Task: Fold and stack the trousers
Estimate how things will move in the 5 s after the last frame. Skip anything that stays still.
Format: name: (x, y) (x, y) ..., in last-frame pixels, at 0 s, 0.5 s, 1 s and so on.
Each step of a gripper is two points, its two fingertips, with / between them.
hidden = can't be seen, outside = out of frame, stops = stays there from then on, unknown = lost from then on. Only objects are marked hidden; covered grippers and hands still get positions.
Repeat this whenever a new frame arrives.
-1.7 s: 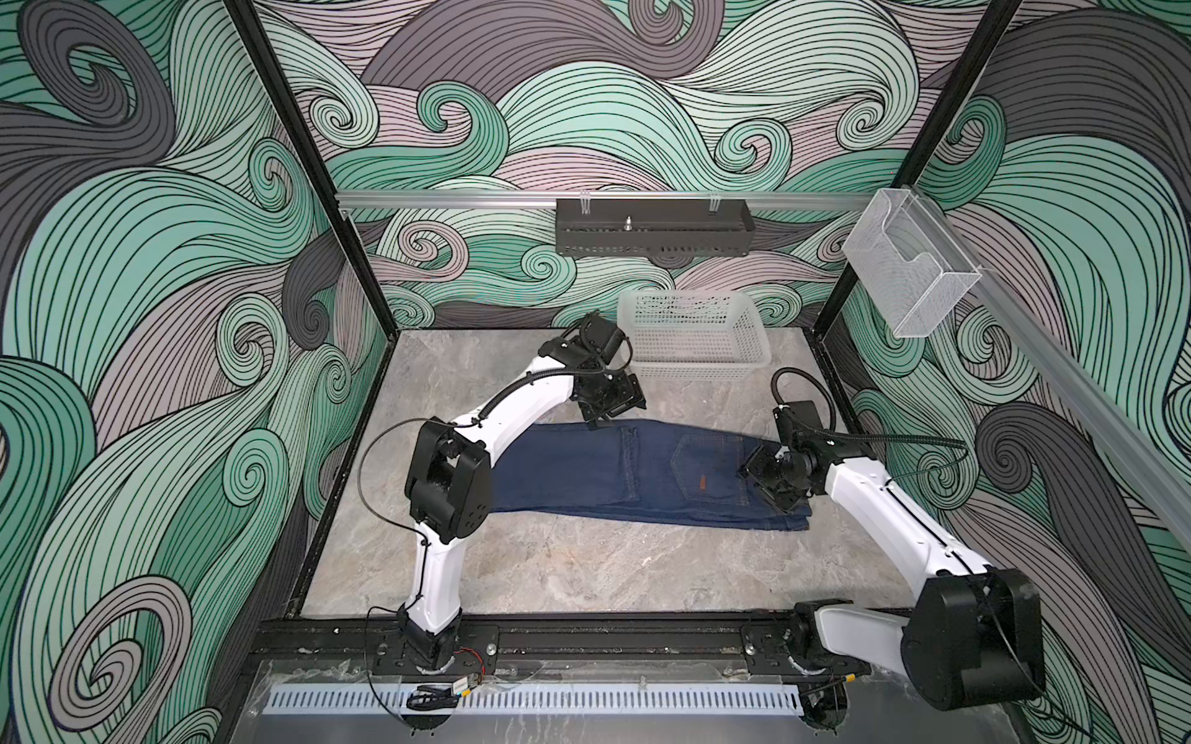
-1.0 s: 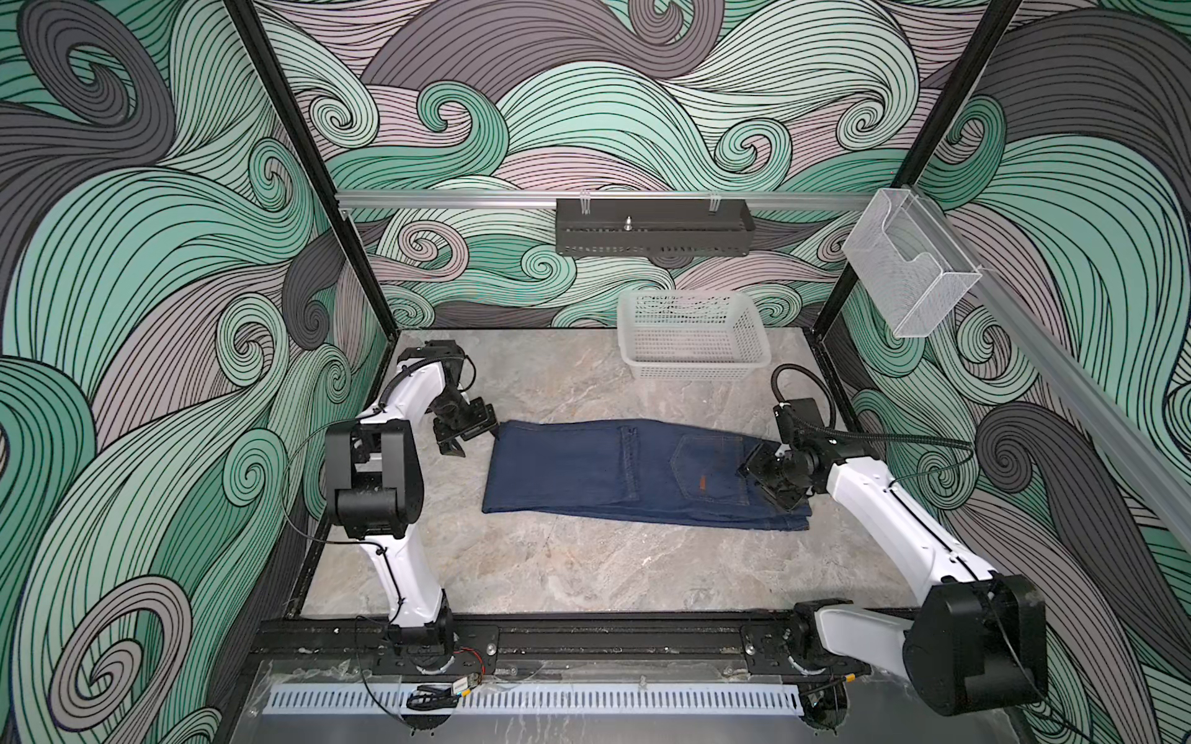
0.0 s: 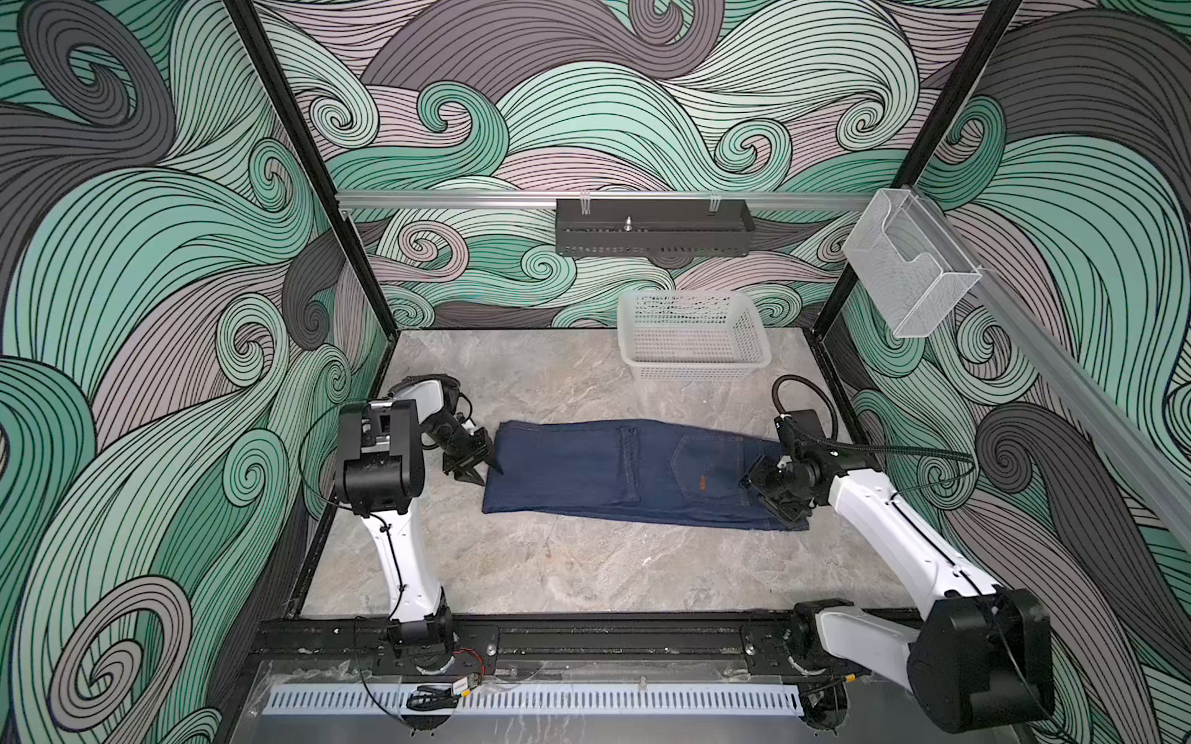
blue denim trousers: (642, 472) (642, 472) (630, 471) (585, 471) (566, 473) (576, 478) (586, 482) (597, 485) (609, 486) stops
robot's left gripper: (487, 484)/(504, 473) (497, 483)/(507, 477) (499, 474)/(500, 474) (438, 472)/(438, 472) (437, 454)/(437, 454) (478, 443)/(479, 442) (529, 459)/(529, 459) (590, 452)/(590, 452) (646, 456)/(647, 456) (667, 469)/(667, 469) (669, 474)/(680, 475)
robot's right gripper: (741, 485)/(766, 507) (740, 484)/(765, 506) (740, 484)/(765, 506) (747, 467)/(779, 491) (720, 474)/(749, 492) (702, 481)/(719, 492) (683, 483)/(693, 489) stops

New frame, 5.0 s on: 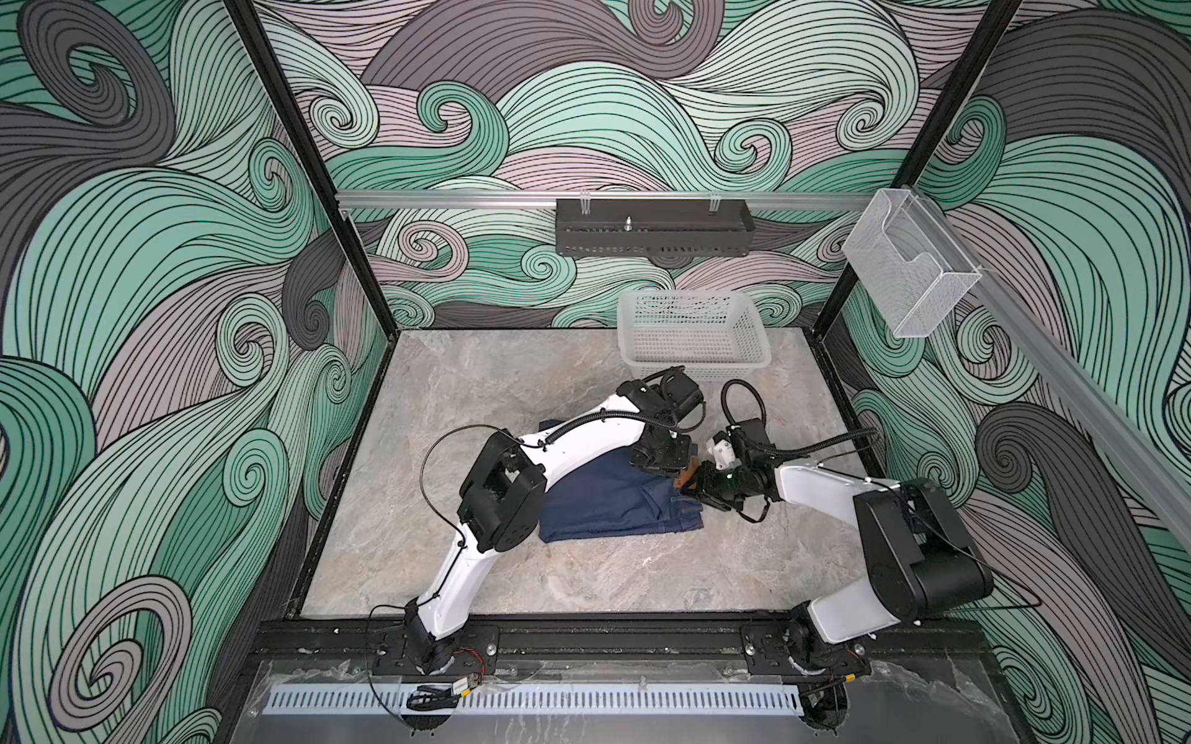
blue denim trousers: (616, 484) (617, 483) (618, 482) (635, 480) (638, 480) (592, 492) (569, 498) (566, 498) (567, 498) (563, 490) (543, 467)
robot's left gripper: (669, 474)/(680, 475) (669, 446)/(693, 447) (557, 462)/(584, 458) (537, 460)/(565, 457) (548, 469)/(575, 465) (528, 461)/(556, 458) (508, 465)/(537, 461) (513, 513)/(550, 505) (542, 528)/(583, 519) (554, 516)/(593, 508) (525, 485)/(564, 480)
robot's right gripper: (681, 491)/(693, 497) (711, 477)/(734, 487) (680, 472)/(703, 479) (704, 475)/(706, 475) (706, 492)/(718, 495) (668, 494)/(671, 495) (641, 482)/(665, 486) (667, 480)/(695, 477) (683, 489)/(710, 483) (683, 487)/(712, 479) (682, 479)/(710, 470)

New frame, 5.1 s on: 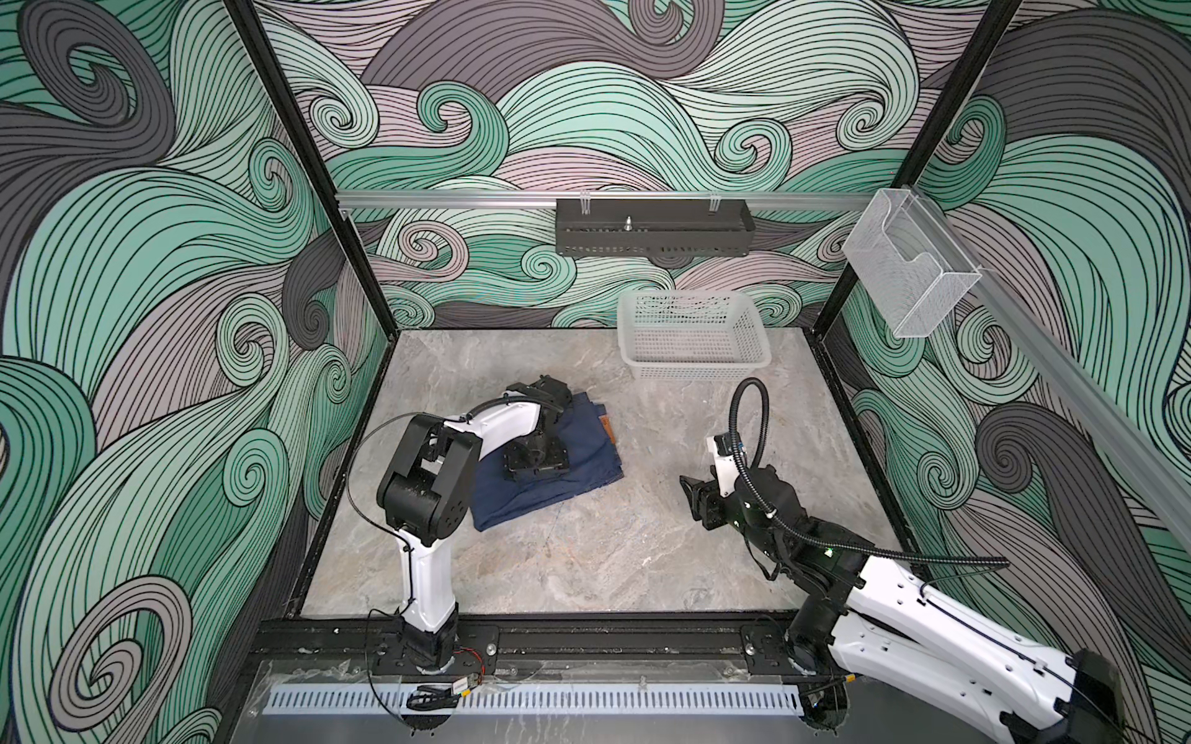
blue denim trousers: (536, 461) (499, 430) (473, 391) (470, 389) (468, 387) (467, 385) (465, 372) stops
robot's left gripper: (516, 480)/(555, 474) (474, 454)/(511, 447) (452, 412)/(487, 406) (438, 387)/(475, 382) (444, 412)/(479, 396) (442, 454)/(475, 436) (428, 417)/(460, 401) (429, 400)/(462, 383) (402, 430)/(439, 408) (393, 464)/(430, 440) (400, 456)/(436, 438)
robot's right gripper: (680, 479)/(709, 469) (668, 471)/(696, 459) (661, 460)/(688, 450) (655, 457)/(681, 447) (656, 453)/(682, 444) (658, 455)/(684, 447) (656, 459)/(682, 450) (672, 442)/(700, 435) (765, 435)/(807, 443) (762, 431)/(809, 442) (749, 420)/(794, 426)

